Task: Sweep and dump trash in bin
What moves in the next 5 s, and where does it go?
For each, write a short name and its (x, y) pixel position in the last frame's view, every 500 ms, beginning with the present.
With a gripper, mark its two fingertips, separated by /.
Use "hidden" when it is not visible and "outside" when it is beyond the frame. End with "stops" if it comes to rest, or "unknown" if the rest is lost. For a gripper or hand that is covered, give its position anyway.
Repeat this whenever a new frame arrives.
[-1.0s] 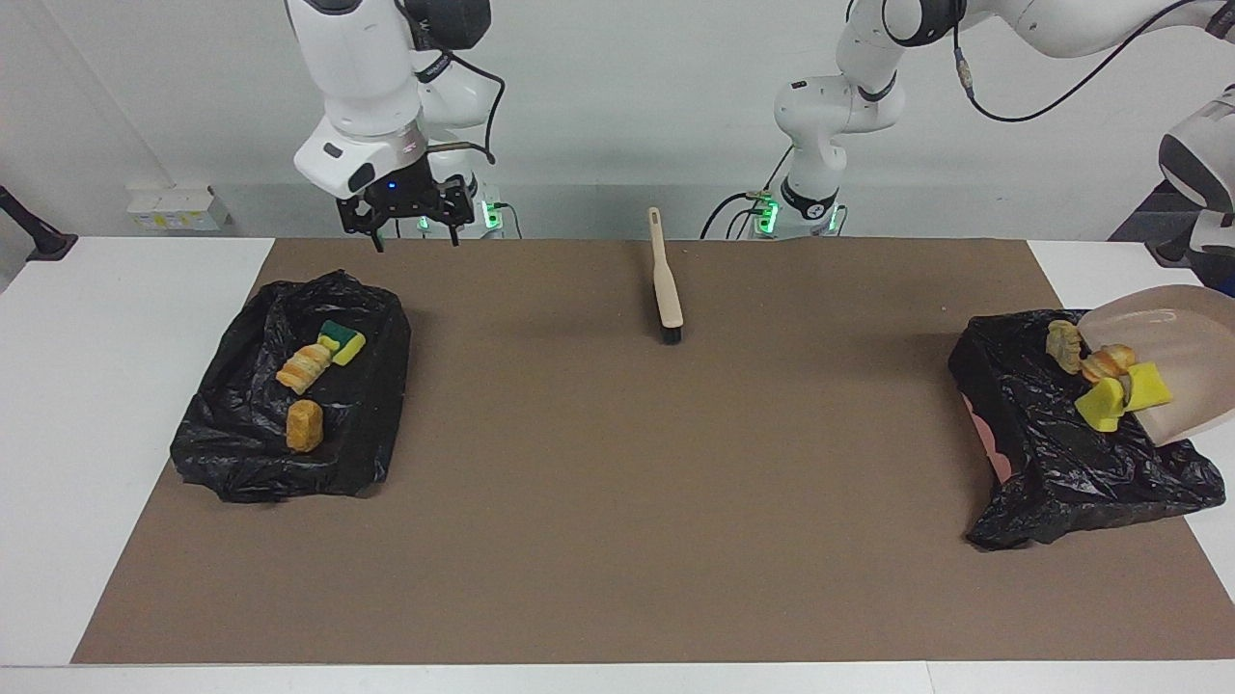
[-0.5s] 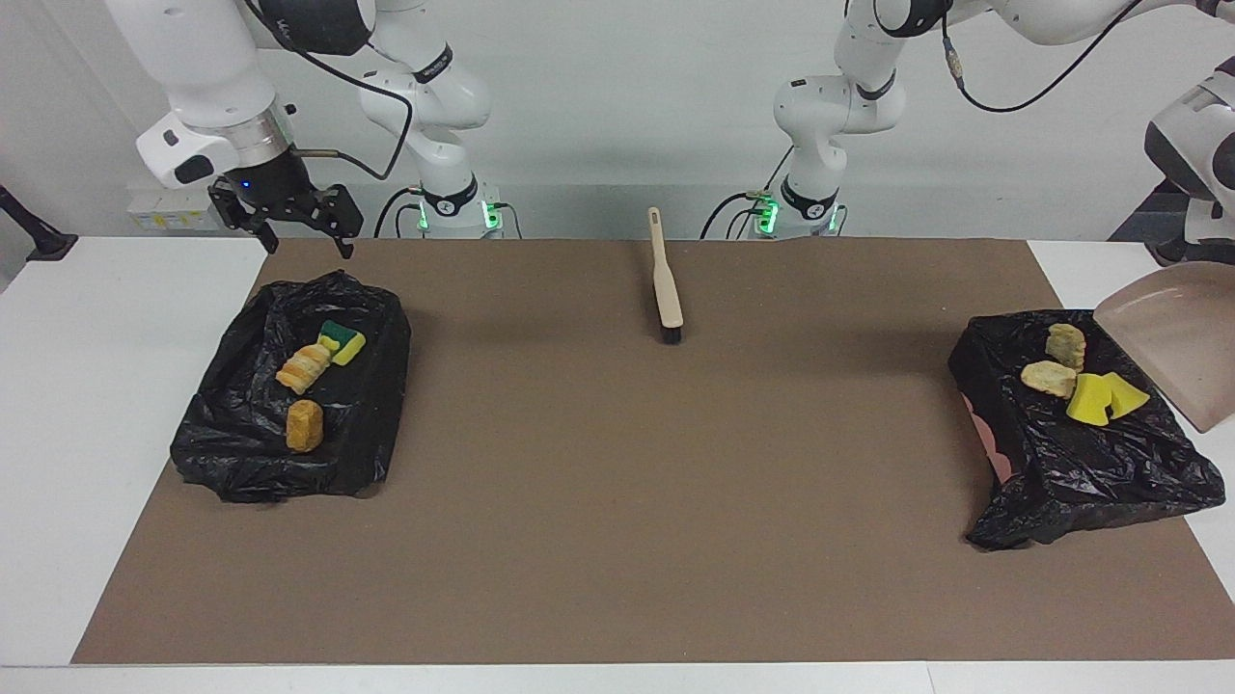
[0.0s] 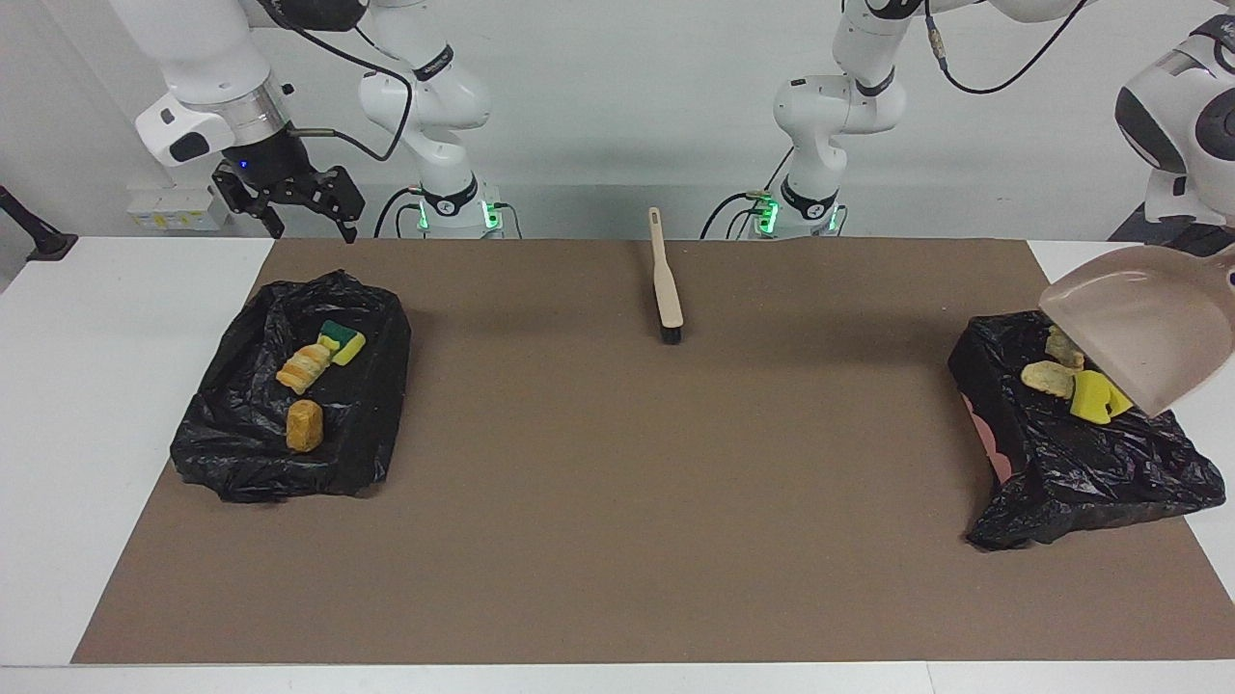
beige dustpan: (1150, 324) (1026, 374) (913, 433) (811, 484) (744, 491) (706, 485) (687, 483) stops
robot's left gripper: outside (1096, 286)/(1116, 298) (932, 334)/(954, 340) (794, 392)/(813, 394) (720, 404)/(738, 404) (680, 399)/(697, 400) (673, 400)/(692, 401) (681, 393)/(734, 394) (809, 352)/(873, 355) (904, 277)/(973, 278) (946, 229)/(1016, 236)

